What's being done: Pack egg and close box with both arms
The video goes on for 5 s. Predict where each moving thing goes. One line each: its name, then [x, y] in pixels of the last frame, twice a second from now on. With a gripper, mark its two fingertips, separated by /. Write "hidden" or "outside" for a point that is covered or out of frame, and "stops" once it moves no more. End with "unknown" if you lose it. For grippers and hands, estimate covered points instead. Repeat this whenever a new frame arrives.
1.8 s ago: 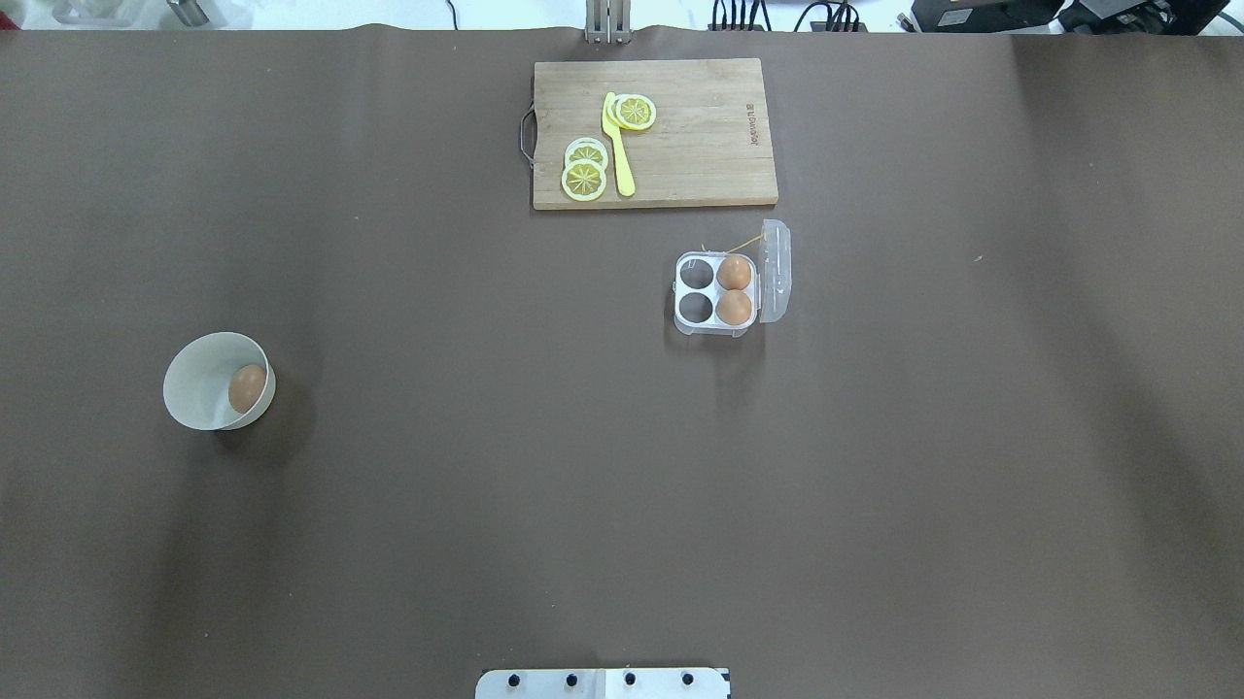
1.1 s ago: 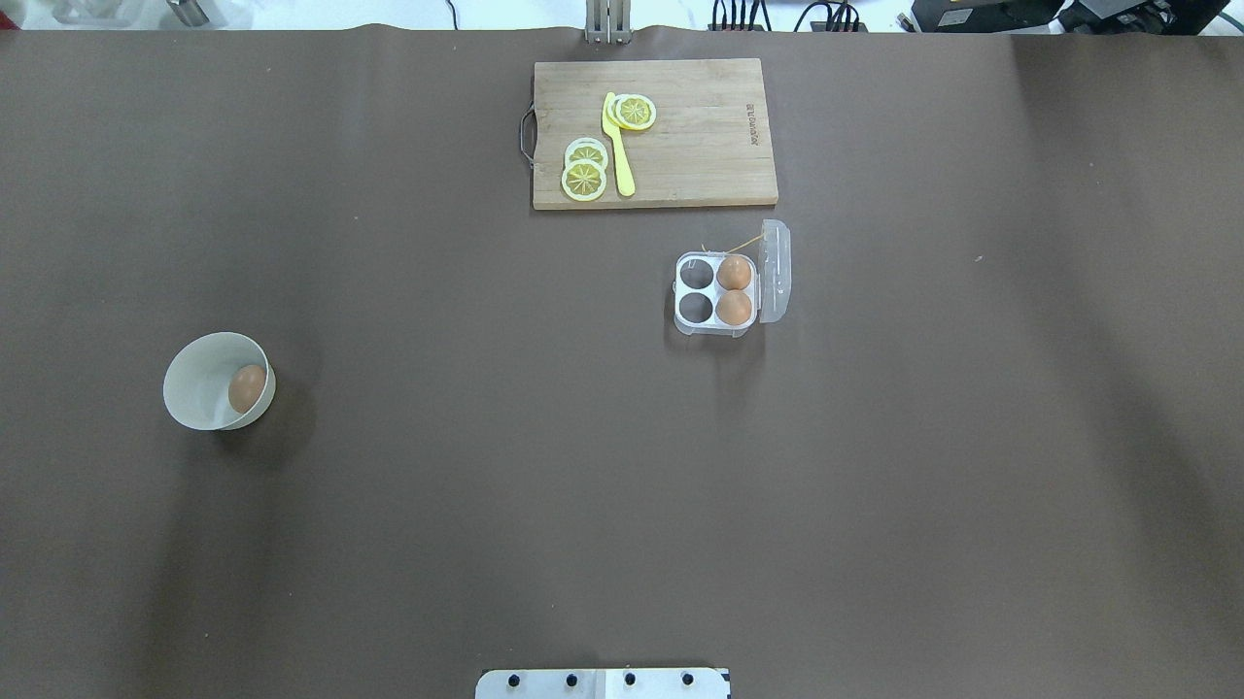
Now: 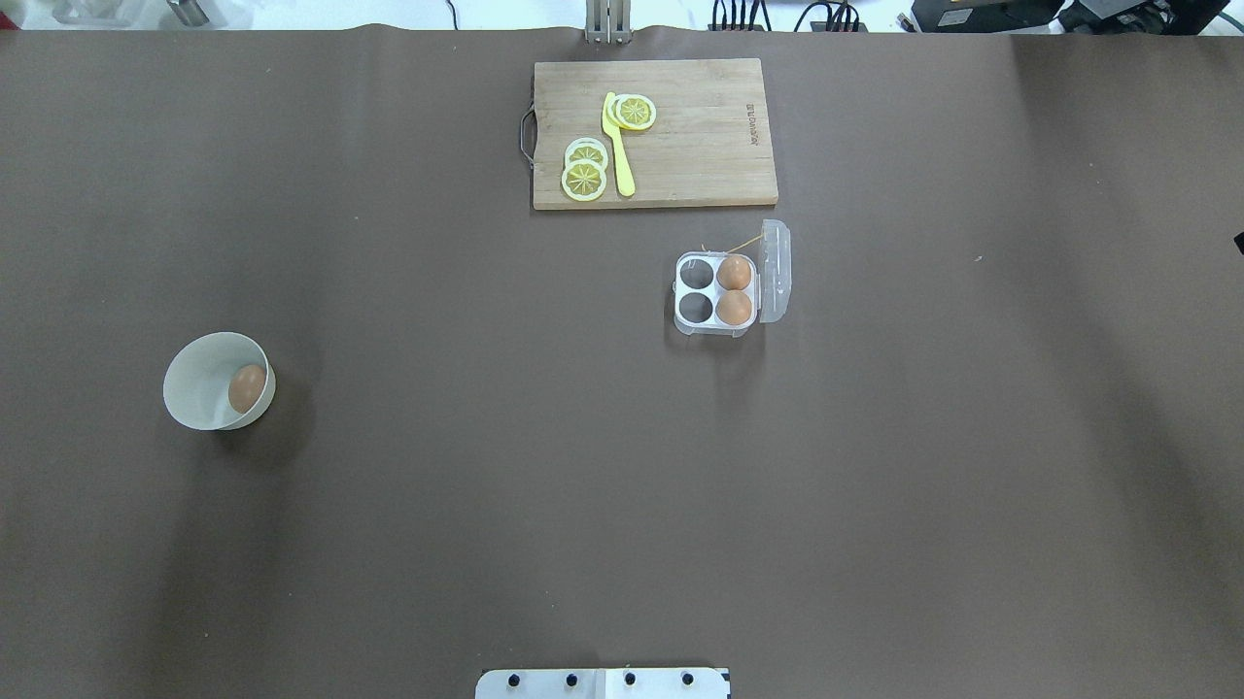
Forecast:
robot's left gripper: outside outside outside [47, 314]/[113, 320] [138, 345]/[191, 353] [186, 359]/[235, 368] [203, 362]/[247, 368] [207, 371]/[250, 377] [210, 377]/[252, 383] [215, 380]/[257, 386] [228, 382]/[267, 388]
robot's right gripper: [1241, 247]/outside [1229, 250]/outside [1204, 254]/outside [1198, 256]/outside stops

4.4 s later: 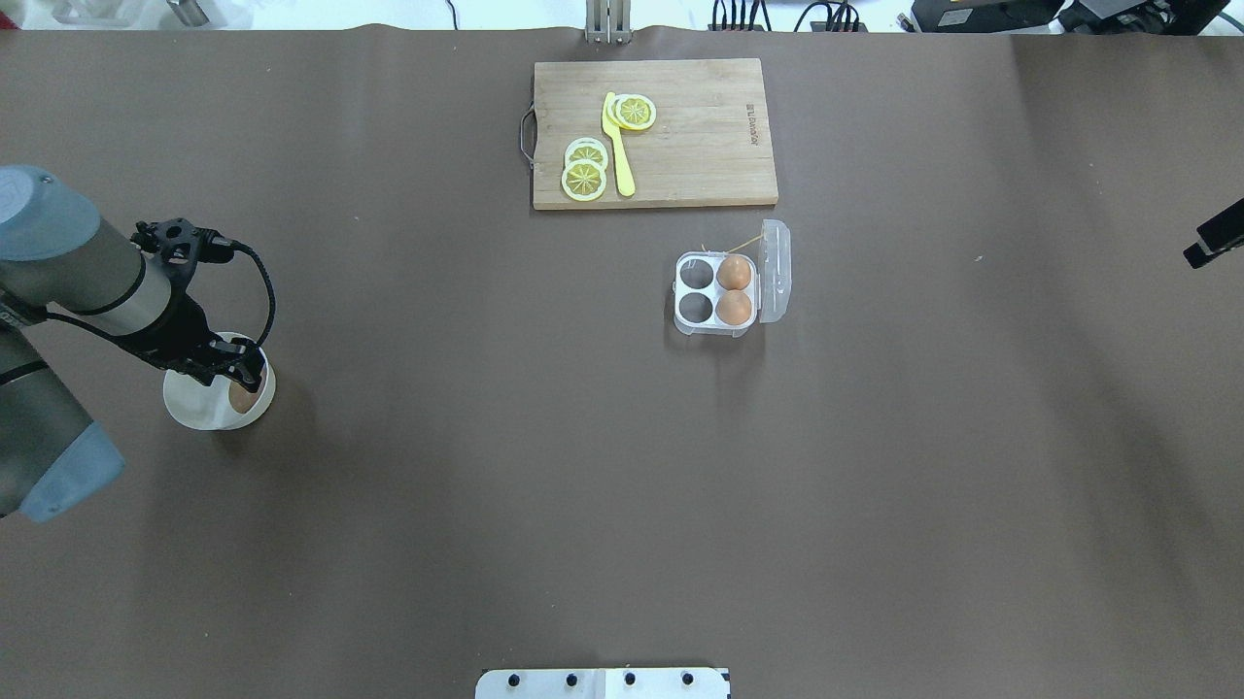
brown egg: [247, 388] [250, 390] [248, 389] [245, 388] [261, 337] [338, 264] [504, 217] [585, 216] [648, 239] [678, 255] [698, 268]
robot's left gripper: [212, 379]/[254, 385] [226, 381]/[268, 387] [232, 384]/[264, 388] [229, 381]/[261, 386] [210, 336]/[245, 341] [328, 243]/[363, 248] [493, 205]/[523, 211] [591, 217]/[621, 225] [635, 242]/[665, 254] [662, 266]/[691, 281] [676, 272]/[705, 288]

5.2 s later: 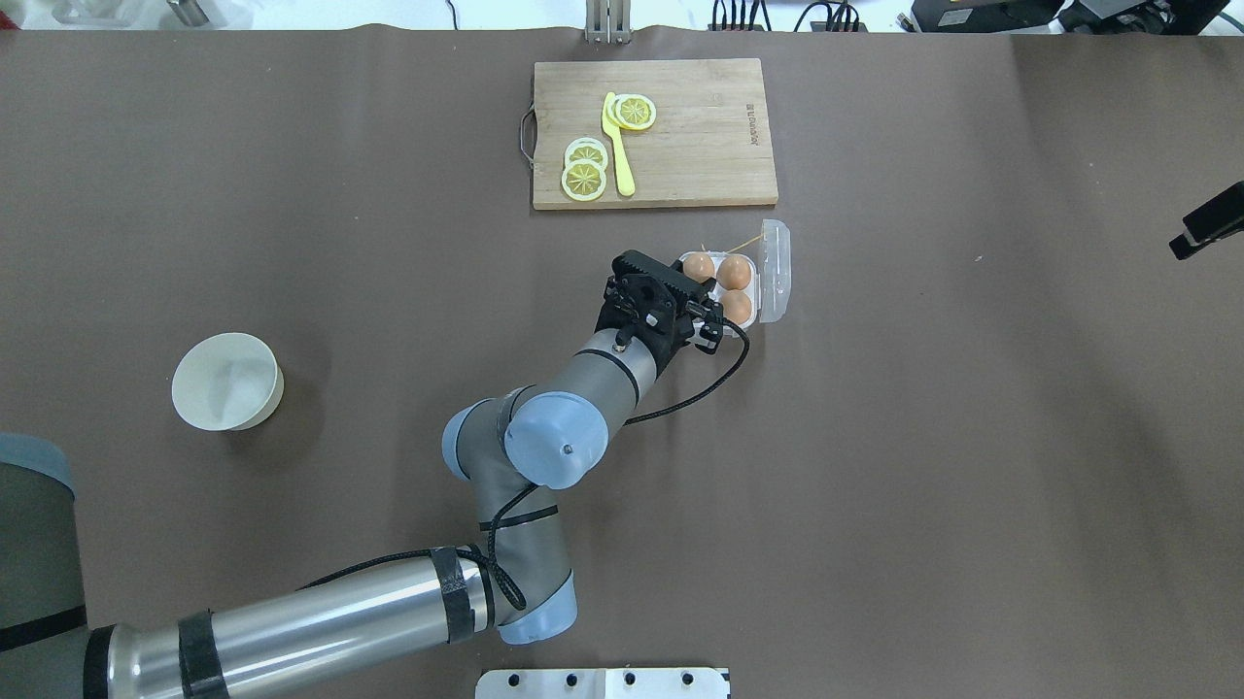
brown egg: [698, 270] [705, 288] [700, 301] hidden [696, 305] stops
robot's left gripper: [679, 279]/[707, 295] [685, 287]/[713, 303] [681, 281]/[721, 307] [680, 254]/[744, 293] [623, 203]/[657, 207] [453, 123]/[453, 123] [174, 61]/[174, 61] [44, 59]/[44, 59] [17, 52]/[17, 52] [7, 45]/[7, 45] outside
robot's right gripper: [1180, 251]/outside [1179, 250]/outside [1178, 247]/outside [1177, 246]/outside [1103, 237]/[1176, 225] [955, 253]/[1021, 246] [880, 273]/[896, 272] [824, 271]/[824, 271] [795, 270]/[795, 270] [755, 271]/[755, 271] [731, 270]/[731, 270]

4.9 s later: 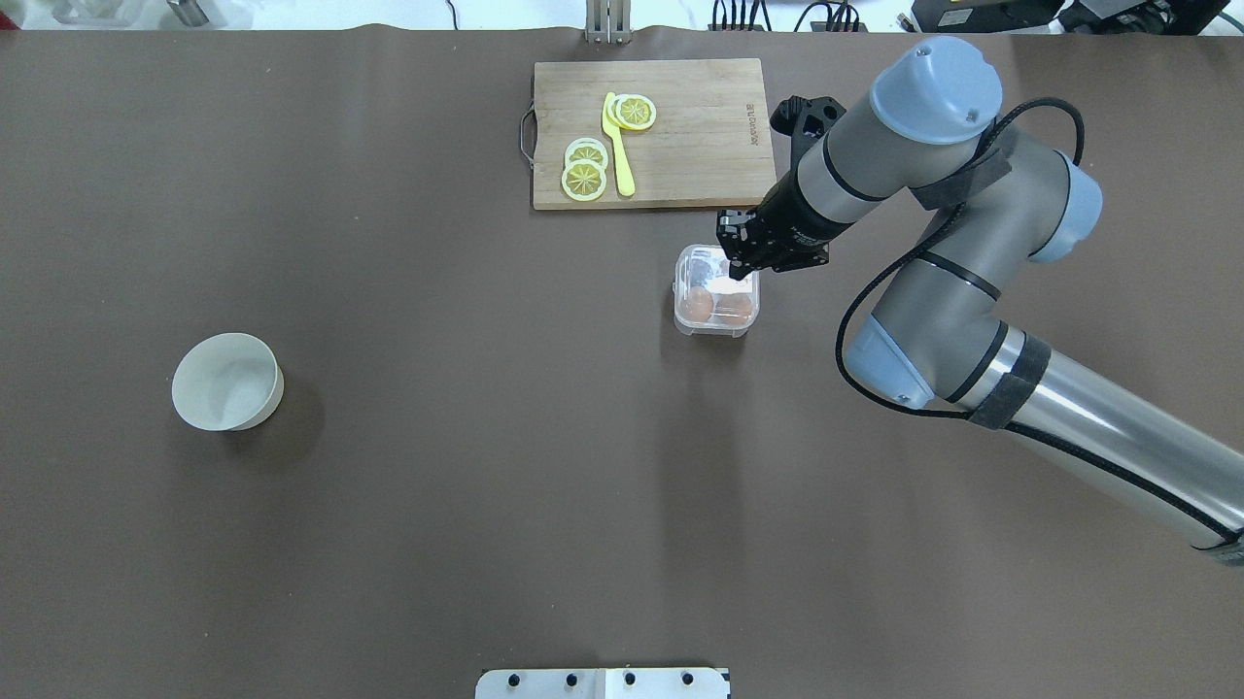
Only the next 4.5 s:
robot's right gripper: [732, 271]/[732, 271] [801, 228]/[801, 228] [988, 175]/[988, 175] [1134, 199]/[1134, 199] [1234, 240]/[1234, 240] outside outside outside outside outside

